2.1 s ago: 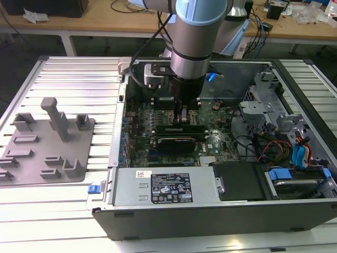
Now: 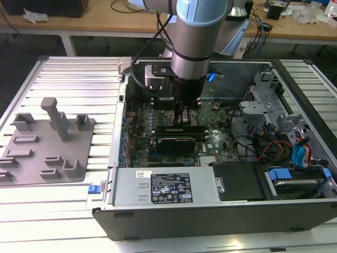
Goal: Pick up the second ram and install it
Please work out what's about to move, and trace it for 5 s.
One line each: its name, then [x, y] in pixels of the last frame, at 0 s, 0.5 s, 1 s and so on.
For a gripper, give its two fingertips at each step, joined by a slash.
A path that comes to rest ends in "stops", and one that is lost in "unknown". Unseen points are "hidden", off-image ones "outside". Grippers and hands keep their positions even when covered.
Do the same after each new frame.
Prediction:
gripper: [175, 134]/[175, 134] [175, 134]/[175, 134] [175, 135]/[175, 135] [175, 135]/[175, 135] [175, 136]/[175, 136] [175, 134]/[175, 138] [176, 126]/[176, 130] [180, 126]/[180, 130] [182, 126]/[182, 130] [183, 128]/[183, 128] [184, 128]/[184, 128]

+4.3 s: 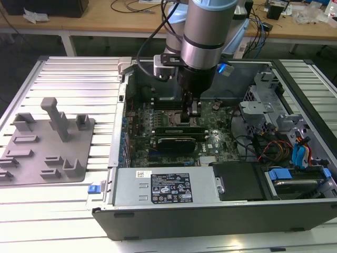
gripper: [183, 128]/[183, 128] [184, 128]/[184, 128] [185, 128]/[185, 128] [189, 128]/[189, 128] [199, 128]/[199, 128] [200, 128]/[200, 128] [199, 131]/[199, 131] [199, 132]/[199, 132] stops

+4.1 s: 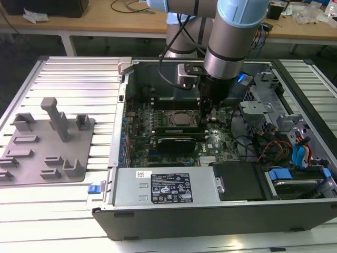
gripper: [200, 133]/[200, 133] [200, 133]/[200, 133] [200, 134]/[200, 134] [199, 134]/[199, 134] [199, 134]/[199, 134] [200, 133]/[200, 133] [200, 132]/[200, 132] [194, 132]/[194, 132] [177, 133]/[177, 133] [171, 133]/[171, 133] [169, 134]/[169, 134]

